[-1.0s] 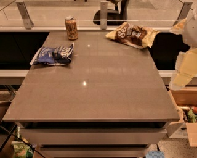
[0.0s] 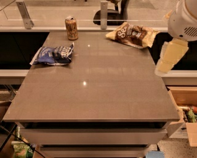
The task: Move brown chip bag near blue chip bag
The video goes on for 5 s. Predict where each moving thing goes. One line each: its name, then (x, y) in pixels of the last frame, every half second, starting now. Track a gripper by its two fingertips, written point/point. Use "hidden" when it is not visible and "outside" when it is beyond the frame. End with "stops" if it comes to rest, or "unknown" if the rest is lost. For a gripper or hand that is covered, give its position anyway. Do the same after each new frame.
robot gripper: (160, 74)/(164, 19) (152, 64)/(161, 15) (148, 54)/(156, 13) (146, 47)/(153, 14) (144, 46)/(151, 17) (142, 44)/(149, 19) (141, 43)/(147, 21) (140, 47)/(146, 26) (140, 48)/(146, 28) (141, 45)/(145, 32) (141, 43)/(144, 35)

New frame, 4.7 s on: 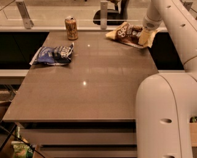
brown chip bag: (133, 35) (132, 35) (131, 35) (131, 35) (132, 34) (132, 33) (129, 31) (127, 32) (121, 42) (113, 51) (105, 55)
robot gripper: (141, 44)/(144, 34) (141, 43)/(144, 35) (141, 42)/(143, 37) (142, 40)/(144, 37) (144, 37)/(145, 34) (144, 35)/(145, 32) (143, 33)/(144, 30) (141, 34)/(143, 31) (136, 44)/(137, 41) (128, 54)/(130, 50) (121, 57)/(122, 54)

